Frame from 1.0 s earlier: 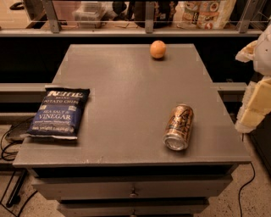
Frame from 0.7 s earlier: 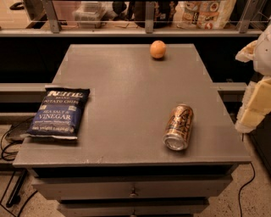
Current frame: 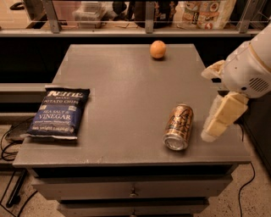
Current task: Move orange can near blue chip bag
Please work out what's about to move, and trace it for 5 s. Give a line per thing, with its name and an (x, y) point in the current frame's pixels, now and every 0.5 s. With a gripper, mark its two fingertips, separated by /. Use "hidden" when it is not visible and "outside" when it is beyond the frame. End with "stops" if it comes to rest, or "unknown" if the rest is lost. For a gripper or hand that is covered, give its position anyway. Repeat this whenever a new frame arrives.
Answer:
orange soda can: (178, 127) (178, 127) (178, 127) (178, 127) (177, 125) (176, 118) (176, 106) (177, 94) (171, 95) (143, 99) (117, 103)
robot gripper with yellow fingers: (207, 137)/(204, 75) (191, 141)/(191, 81) (175, 146)/(179, 87) (179, 144)/(188, 88) (177, 144)/(185, 96) (175, 139)/(181, 98) (176, 128)/(181, 84) (178, 116)/(182, 71) (171, 117)/(176, 72) (143, 120)/(148, 77) (117, 124)/(122, 82)

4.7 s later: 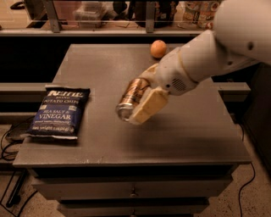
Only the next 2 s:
orange soda can: (133, 100) (108, 105) (94, 109) (91, 111) (99, 113)
robot gripper with yellow fingers: (134, 121)/(139, 78) (109, 126)/(114, 84) (94, 129)/(100, 88) (87, 131)/(94, 87) (84, 134)/(95, 81)

